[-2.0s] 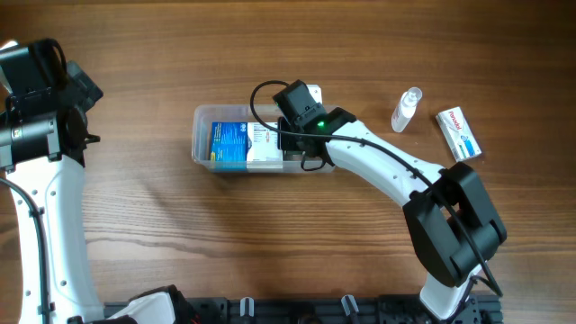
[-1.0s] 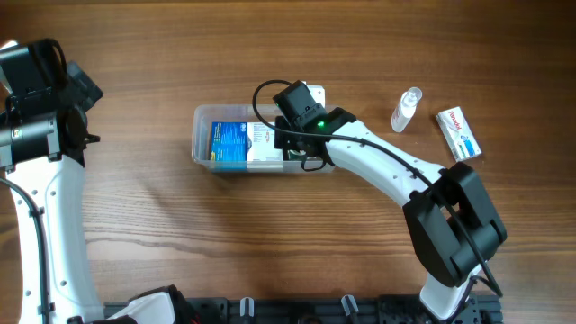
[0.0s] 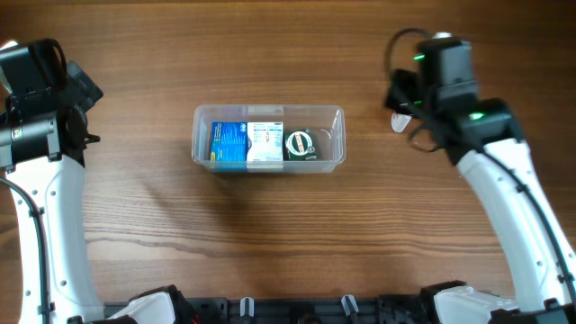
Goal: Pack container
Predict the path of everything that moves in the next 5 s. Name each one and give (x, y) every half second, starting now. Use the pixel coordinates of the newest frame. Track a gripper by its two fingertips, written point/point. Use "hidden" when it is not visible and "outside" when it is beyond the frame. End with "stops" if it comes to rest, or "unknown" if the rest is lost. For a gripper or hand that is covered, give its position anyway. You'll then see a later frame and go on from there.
white Panadol box: hidden (459, 134) (459, 134) (459, 134) (459, 134) (459, 134) (462, 125) (465, 115) (467, 108) hidden hidden
small white bottle: (406, 110) (406, 110) (373, 90) (364, 86) (364, 86) (364, 86) (364, 86) (364, 86) (364, 86) hidden hidden
robot's right gripper: (402, 83)/(446, 94) (432, 91)/(476, 102) (403, 106)/(442, 111) (402, 103)/(443, 107) (442, 109)/(487, 118) (446, 128)/(491, 122) (442, 145)/(482, 136) (450, 133)/(472, 129) (439, 84)/(463, 81) (287, 101)/(305, 84) (249, 128)/(263, 109)

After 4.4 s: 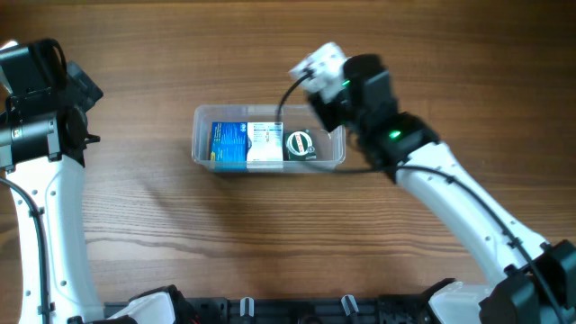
robot's right gripper: (306, 91)/(325, 76) (254, 126)/(269, 107) (229, 141)/(243, 116) (229, 141)/(241, 115) (234, 121)/(234, 121) (233, 115)/(233, 115) (230, 121)/(230, 121) (238, 125)/(238, 125) (228, 127)/(228, 127) (237, 122)/(237, 122) (239, 125)/(239, 125)

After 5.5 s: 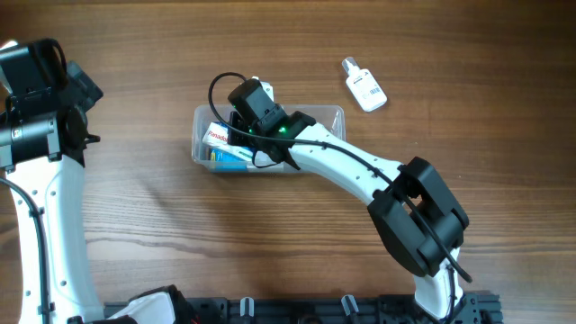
white Panadol box: (229, 143) (229, 143) (229, 147) (228, 148) (228, 149) (228, 154) (228, 154) (228, 154) (228, 156) (229, 165) (230, 168)
blue and white box: (247, 144) (247, 144) (246, 147) (245, 149) (245, 149) (244, 152) (244, 152) (244, 152) (244, 153) (243, 156) (244, 158)
robot's right gripper: (236, 129)/(236, 129) (239, 128)/(239, 128) (235, 135)/(236, 135) (228, 137)/(228, 137) (236, 129)/(236, 129) (226, 137)/(226, 137) (231, 135)/(231, 135) (230, 137)/(231, 137) (231, 142)/(231, 142) (228, 154)/(228, 154) (214, 123)/(215, 123)

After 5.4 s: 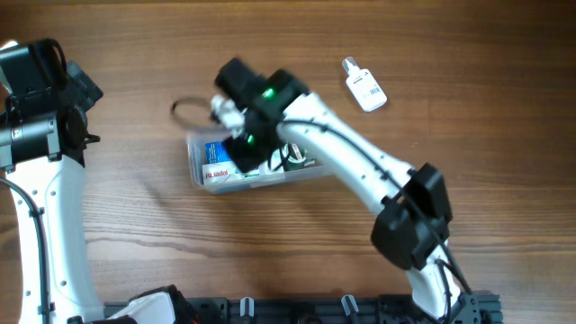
white Panadol box: (230, 171) hidden hidden hidden (226, 158) stops
small white bottle: (364, 86) (364, 86) (364, 86) (364, 86) (364, 86) (364, 86) (364, 86) (364, 76) (364, 67) (345, 73) (295, 102)
robot's right gripper: (238, 169)/(238, 169) (233, 197)/(233, 197) (219, 181)/(220, 180) (209, 184)/(216, 175) (339, 53)/(392, 32) (362, 68)/(402, 50) (350, 93)/(384, 77) (353, 95)/(374, 84) (355, 94)/(374, 84) (326, 70)/(347, 54) (247, 131)/(259, 106)

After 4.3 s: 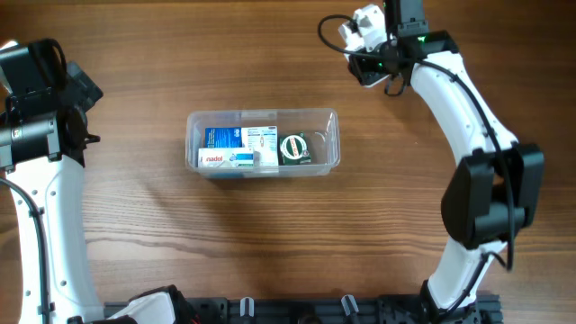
small white bottle: (364, 61) (315, 91) (266, 120) (235, 137) stops
robot's right gripper: (351, 66)/(372, 53) (273, 102)/(290, 81) (235, 146)/(242, 119) (239, 157)/(240, 131) (235, 154)/(235, 115) (238, 127)/(257, 90) (378, 134)/(447, 86) outside outside (361, 254)/(394, 193) (354, 209)/(393, 168)

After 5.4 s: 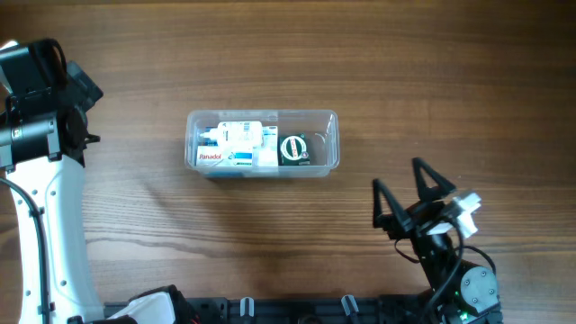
robot's left gripper: (21, 116)/(69, 83) (21, 116)/(69, 83) (21, 116)/(69, 83) (21, 116)/(69, 83) (21, 116)/(69, 83) (50, 194)/(98, 157) (89, 186)/(134, 160) (131, 184)/(174, 171) (134, 180)/(182, 175) stops
robot's right gripper: (377, 179)/(413, 159) (409, 162)/(446, 166) (389, 172)/(438, 161) (384, 176)/(434, 160) stops

